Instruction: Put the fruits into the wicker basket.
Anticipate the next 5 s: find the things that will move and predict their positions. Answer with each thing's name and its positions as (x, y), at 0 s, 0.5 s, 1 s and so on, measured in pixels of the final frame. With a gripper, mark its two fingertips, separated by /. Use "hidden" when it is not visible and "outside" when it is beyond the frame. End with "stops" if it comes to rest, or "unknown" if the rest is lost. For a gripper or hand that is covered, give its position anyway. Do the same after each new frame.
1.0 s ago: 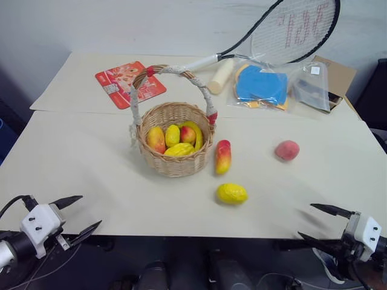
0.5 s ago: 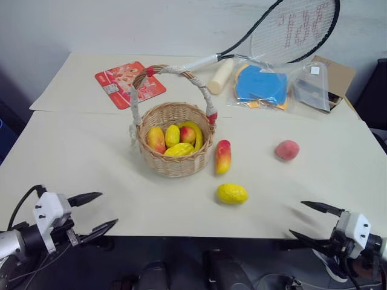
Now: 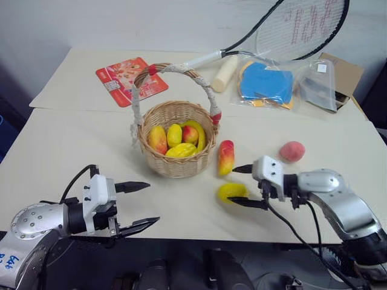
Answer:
yellow lemon: (233, 193) (229, 193) (171, 120) (163, 137) (164, 137) (161, 137) (156, 137) (152, 138) (146, 138) (152, 138) (152, 138)
red-yellow mango: (226, 158) (224, 155) (223, 156) (220, 155) (222, 155) (220, 155) (212, 154) (228, 156) (220, 147) (160, 118) (183, 134)
pink peach: (292, 152) (290, 149) (288, 147) (286, 147) (287, 148) (287, 147) (281, 145) (278, 144) hidden (281, 145) (281, 146)
wicker basket: (177, 130) (176, 128) (173, 129) (170, 129) (173, 129) (170, 129) (164, 129) (160, 129) (154, 130) (160, 129) (162, 129)
left gripper: (151, 185)/(160, 217) (141, 178)/(154, 209) (112, 150)/(134, 172) (118, 153)/(139, 176) (139, 154)/(155, 184) (148, 159)/(161, 189) (142, 159)/(158, 188) (124, 151)/(143, 177) (104, 148)/(128, 169) (96, 155)/(122, 174) (105, 149)/(129, 172)
right gripper: (232, 170)/(227, 198) (224, 182)/(221, 206) (174, 110)/(157, 133) (185, 129)/(172, 159) (279, 181)/(262, 200) (238, 138)/(216, 149) (220, 144)/(202, 153) (233, 146)/(221, 157) (223, 136)/(216, 151) (164, 108)/(152, 123) (183, 125)/(174, 162)

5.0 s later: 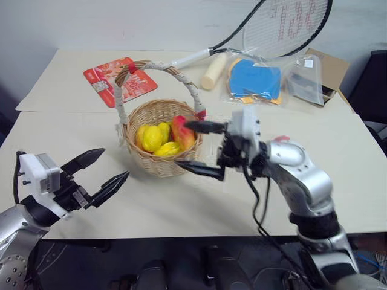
yellow lemon: (152, 138) (153, 138) (149, 140) (149, 140) (146, 140) (143, 140) (141, 141) (140, 142) (161, 144) (199, 133) (260, 120)
red-yellow mango: (183, 134) (183, 134) (179, 134) (180, 134) hidden hidden hidden (177, 134) (199, 138) (237, 136) (292, 134)
pink peach: (281, 146) (281, 146) (276, 145) (269, 145) (218, 145) (167, 145) (161, 141) (162, 140) (182, 144) (218, 138) (275, 129)
wicker basket: (162, 129) (162, 130) (158, 131) (159, 131) (157, 131) (155, 131) (152, 131) (151, 132) (174, 134) (216, 125) (278, 119)
left gripper: (105, 149)/(129, 172) (158, 148)/(173, 179) (162, 152)/(175, 182) (151, 155)/(167, 183) (129, 159)/(148, 184) (106, 163)/(130, 185) (102, 162)/(126, 184) (103, 159)/(128, 182) (118, 157)/(139, 180) (137, 152)/(155, 175) (154, 144)/(169, 167)
right gripper: (183, 125)/(174, 162) (299, 154)/(274, 171) (312, 149)/(286, 161) (273, 133)/(254, 147) (217, 128)/(201, 149) (160, 123)/(147, 151) (164, 114)/(154, 143) (190, 101)/(183, 127) (204, 114)/(200, 127) (242, 115)/(238, 121) (306, 117)/(295, 122)

